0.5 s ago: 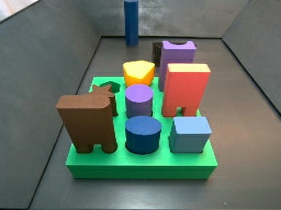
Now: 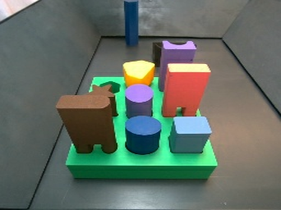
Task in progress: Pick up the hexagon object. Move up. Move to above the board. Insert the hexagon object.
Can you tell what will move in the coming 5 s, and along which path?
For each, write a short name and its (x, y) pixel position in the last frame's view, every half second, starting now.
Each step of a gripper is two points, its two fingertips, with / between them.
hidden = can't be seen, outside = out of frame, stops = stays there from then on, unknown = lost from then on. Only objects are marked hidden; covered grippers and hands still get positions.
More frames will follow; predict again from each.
dark blue hexagonal peg: (131, 22) (132, 22) (132, 22) (132, 22) (133, 20) (133, 16) (133, 5) (133, 2) (133, 0) stops
gripper: (150, 0)/(123, 0) (145, 4)/(121, 5) (142, 6)/(121, 9) (136, 8)/(127, 9) (137, 5)/(127, 7) (136, 1)/(127, 3) outside outside outside outside outside

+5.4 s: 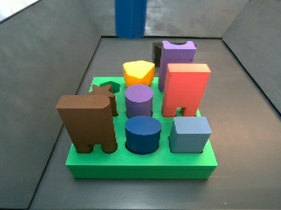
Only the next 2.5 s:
dark blue hexagonal peg: (131, 0) (115, 12) (104, 28) (101, 43) (103, 52) (109, 59)
gripper: outside outside outside (113, 23)/(93, 22) (114, 34)/(95, 33) (121, 40)/(103, 39)

